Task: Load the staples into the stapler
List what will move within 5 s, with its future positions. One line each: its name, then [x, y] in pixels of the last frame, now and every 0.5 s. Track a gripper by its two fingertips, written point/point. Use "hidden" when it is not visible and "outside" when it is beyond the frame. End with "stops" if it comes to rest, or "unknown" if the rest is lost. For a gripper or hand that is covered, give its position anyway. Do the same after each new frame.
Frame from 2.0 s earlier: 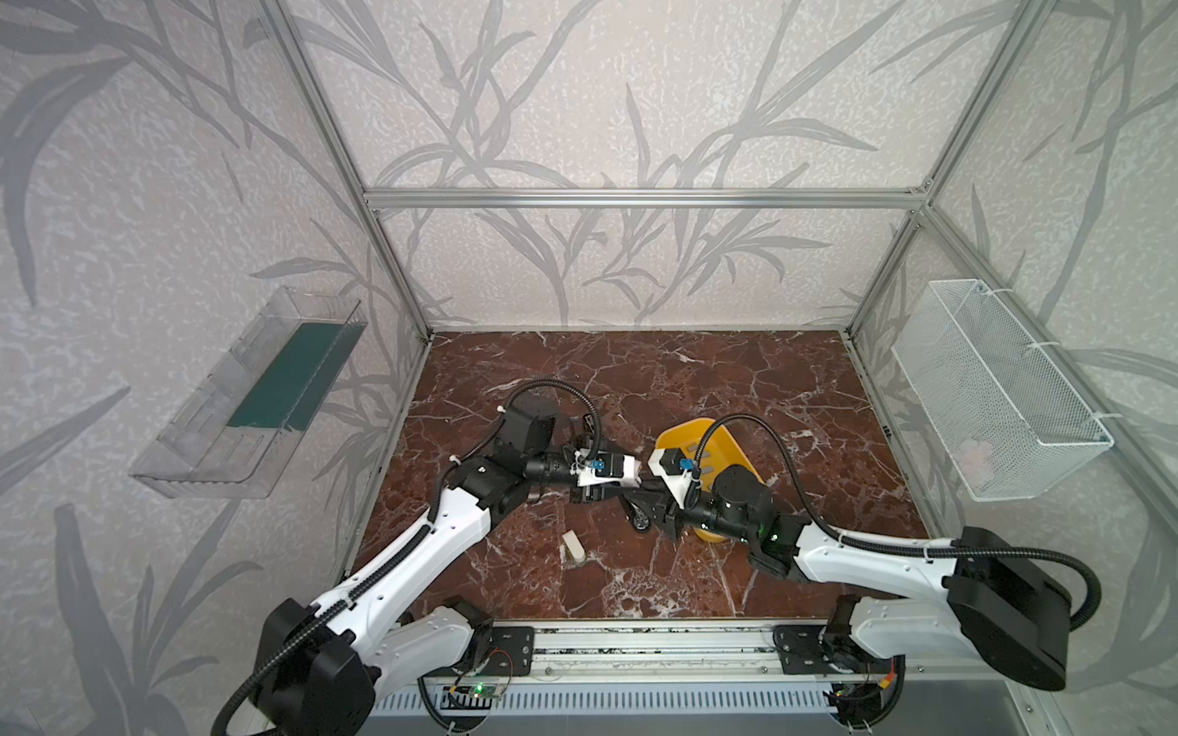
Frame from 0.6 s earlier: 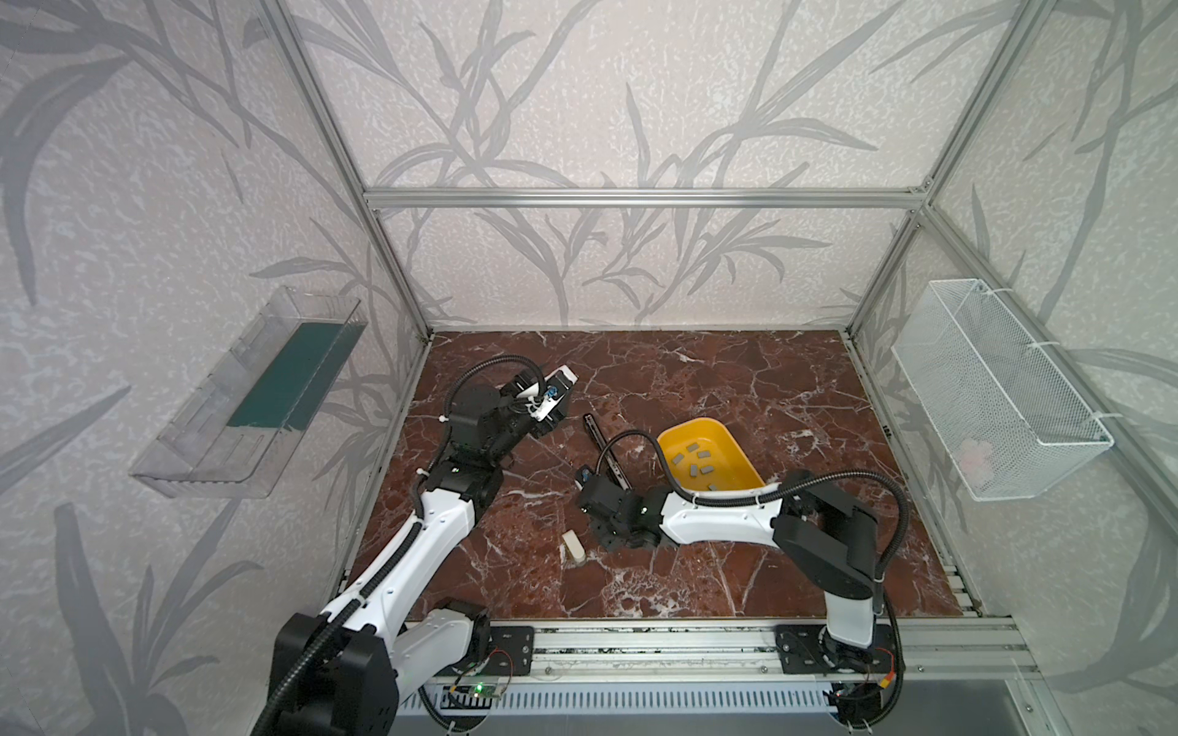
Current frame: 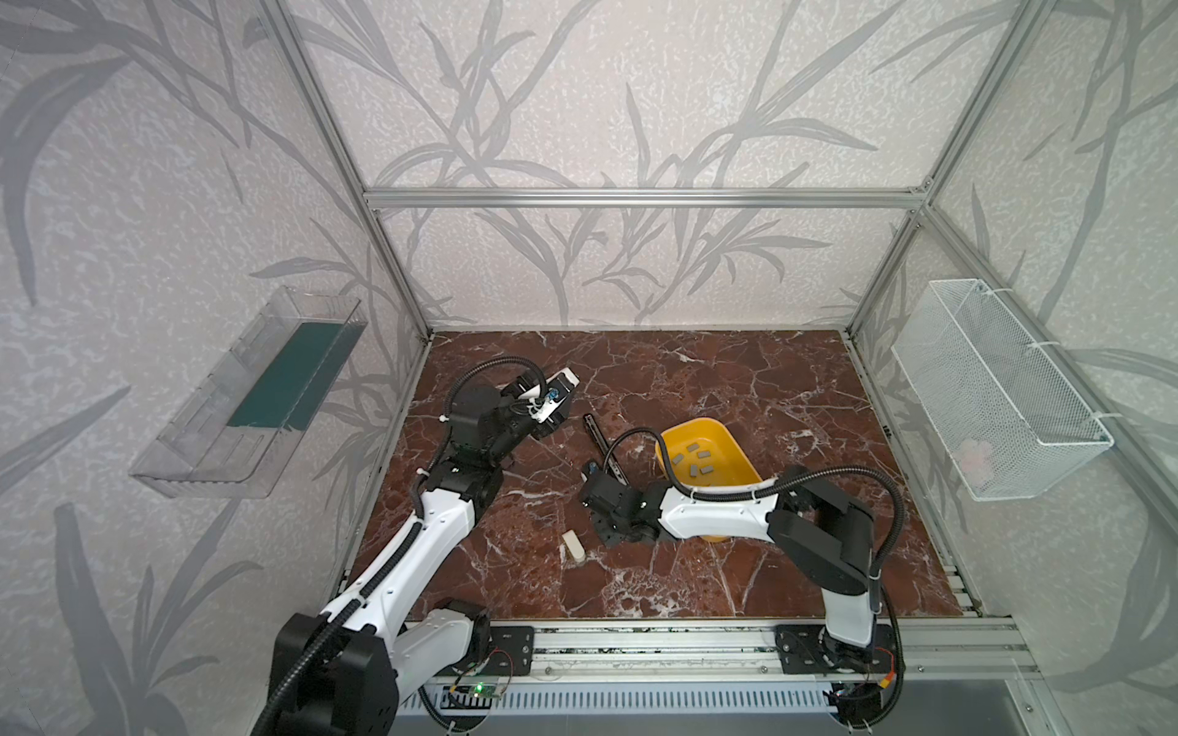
robot's left gripper: [552, 366]/[573, 391] [562, 378]/[577, 404] [591, 446]/[584, 474] [574, 529]/[556, 553] [581, 539]/[559, 565] [586, 547]/[563, 572] [588, 553]/[566, 575] [585, 552]/[570, 567] [586, 548]/[574, 561] [583, 551]/[575, 560] [621, 444]/[619, 456]
robot's right gripper: [599, 521]/[614, 510] [601, 523]/[628, 501] [648, 469]/[679, 452] [657, 462]/[690, 448] [656, 465]/[689, 450] [653, 468]/[685, 453] [652, 469]/[684, 455] [651, 470]/[684, 455] [649, 470]/[681, 456] [649, 470]/[681, 456] [660, 460]/[692, 448]

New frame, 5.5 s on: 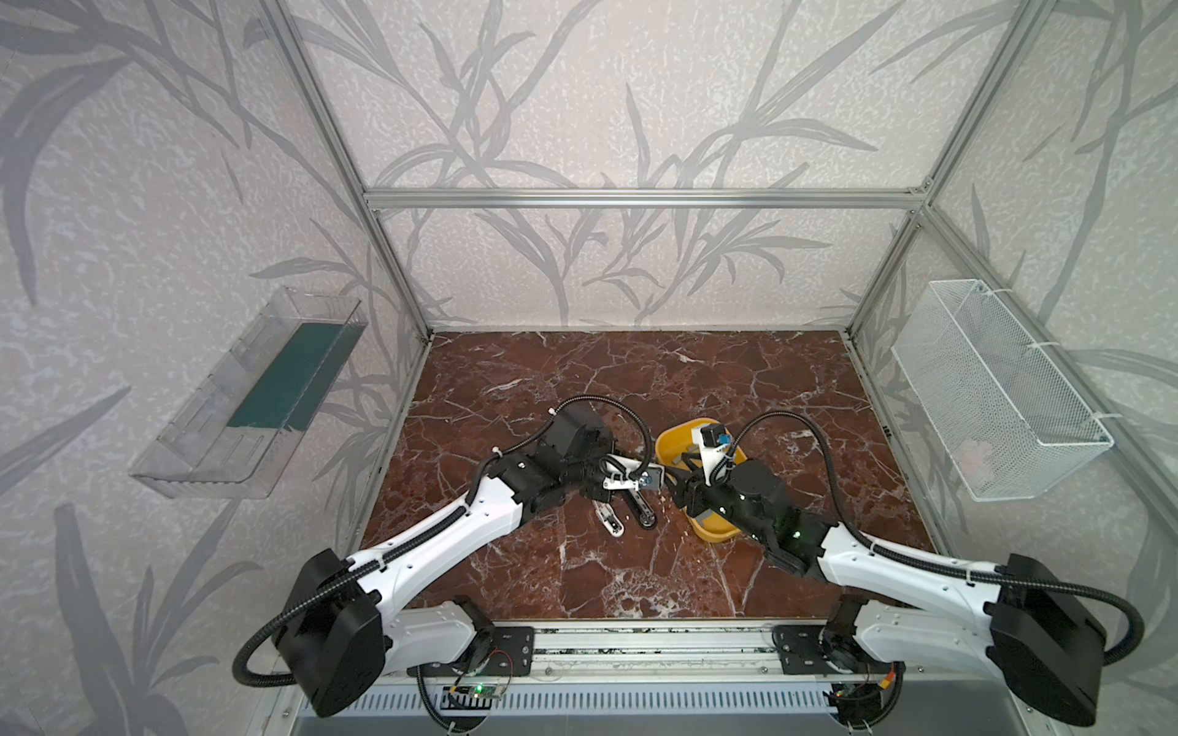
robot's right gripper: [658, 468]/[680, 456] [648, 471]/[665, 460] [652, 468]/[664, 462] [654, 469]/[664, 465] [659, 460]/[672, 453] [647, 473]/[656, 465] [638, 474]/[646, 469] [649, 474]/[659, 465] [644, 475]/[650, 470] [643, 473]/[650, 469] [641, 474]/[659, 459]

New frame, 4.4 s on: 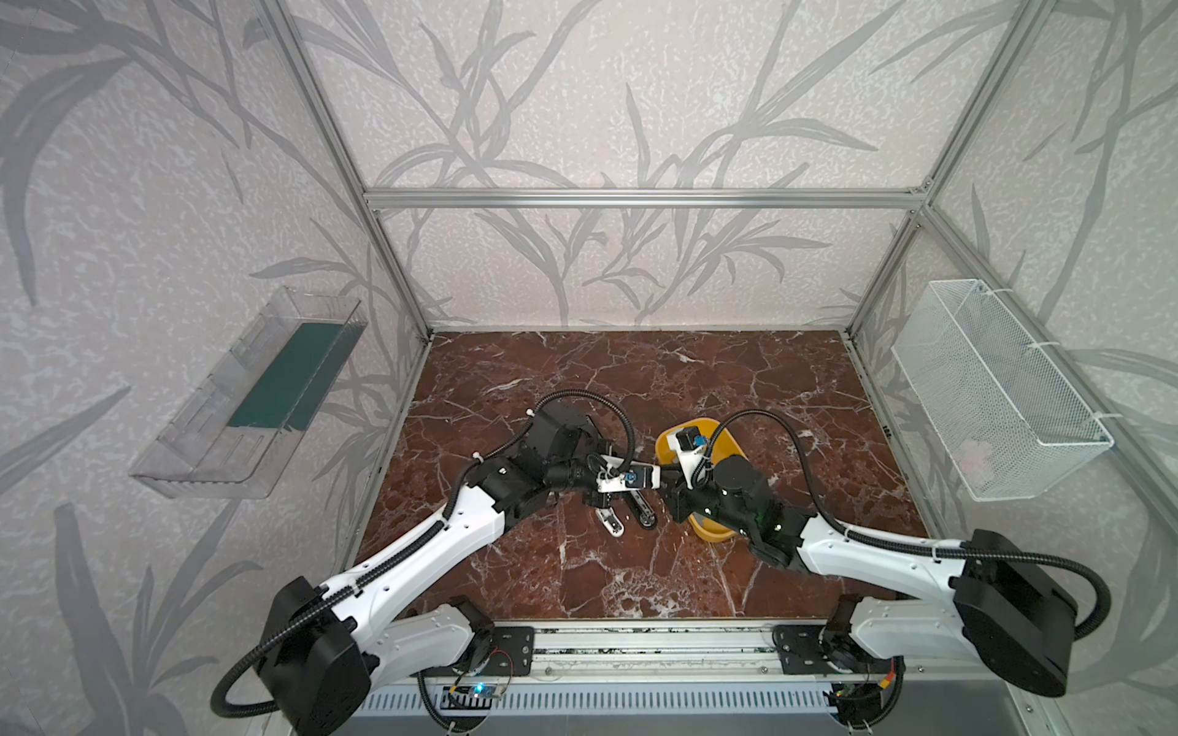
robot's left gripper: [649, 468]/[648, 481] [646, 461]/[646, 474] [640, 462]/[640, 475] [643, 486]/[641, 498] [644, 487]/[642, 500] [643, 486]/[641, 499] [607, 403]/[624, 437] [526, 360]/[560, 380] [505, 360]/[541, 375] stops
robot's right gripper: [645, 475]/[651, 470] [640, 474]/[655, 463] [636, 498]/[656, 466] [626, 505]/[642, 469] [620, 505]/[630, 477] [618, 502]/[623, 487] [631, 477]/[639, 467] [576, 522]/[585, 509] [558, 534]/[570, 524] [568, 545]/[580, 536] [571, 541]/[583, 533]

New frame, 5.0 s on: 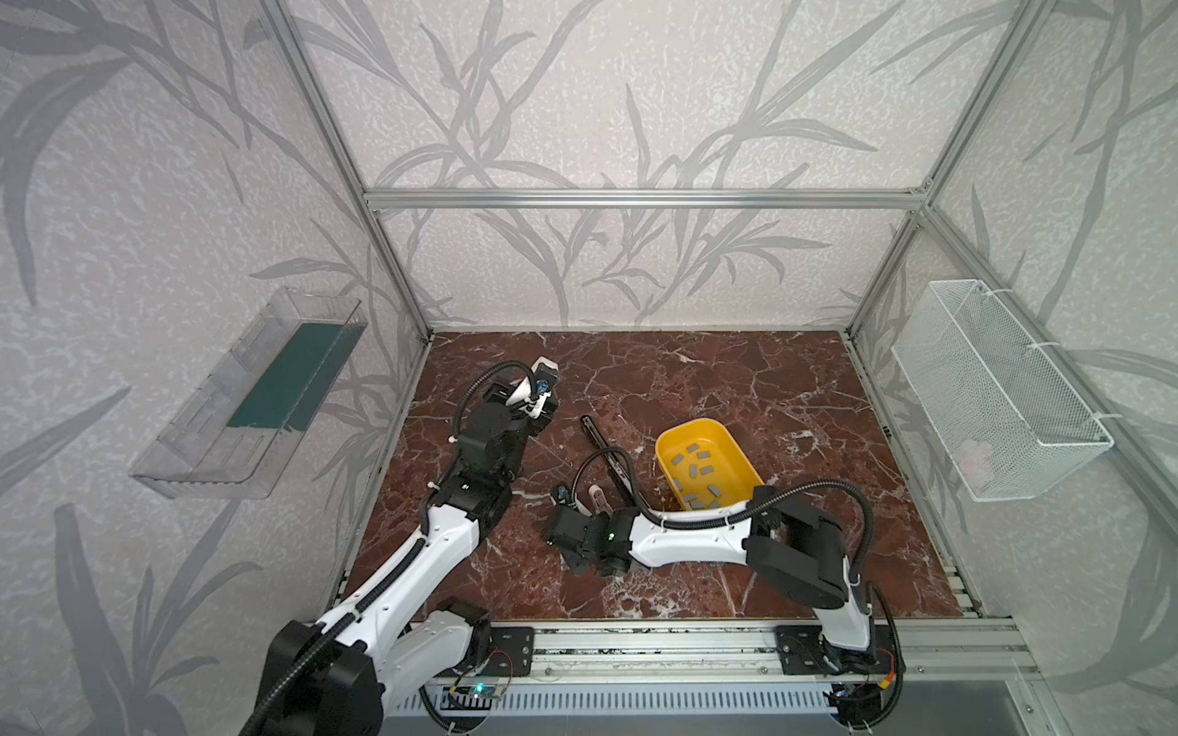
yellow staple tray: [712, 478] [712, 478] [712, 478] [712, 478] [712, 478] [710, 492] [710, 500] stops
robot's left gripper: [512, 362]/[545, 378] [507, 356]/[544, 372] [481, 358]/[531, 350] [474, 488]/[521, 473] [484, 489]/[530, 476] stops
robot's right gripper: [571, 541]/[583, 533] [571, 546]/[597, 528] [613, 504]/[661, 488] [710, 475]/[732, 472] [709, 509]/[718, 507] [699, 531]/[708, 528] [688, 539]/[704, 534] [702, 487]/[720, 484] [679, 479]/[694, 476] [685, 486]/[698, 486] [686, 487]/[699, 486]

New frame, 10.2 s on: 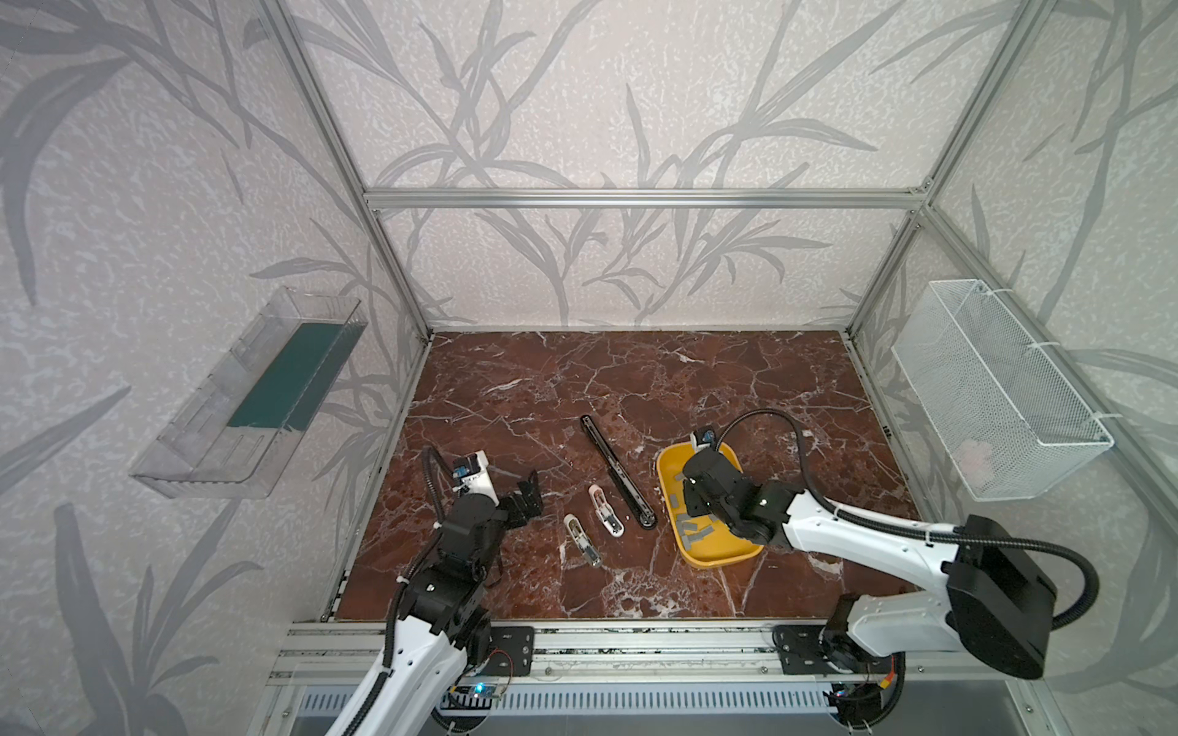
robot's right gripper: [692, 480]/[698, 479] [649, 493]/[654, 489] [619, 488]/[624, 484] [629, 489]/[634, 485] [633, 487]/[637, 483] [631, 488]/[635, 485] [631, 490]/[636, 487] [631, 491]/[635, 488] [633, 496]/[638, 494] [634, 505]/[639, 502] [632, 509]/[642, 503]

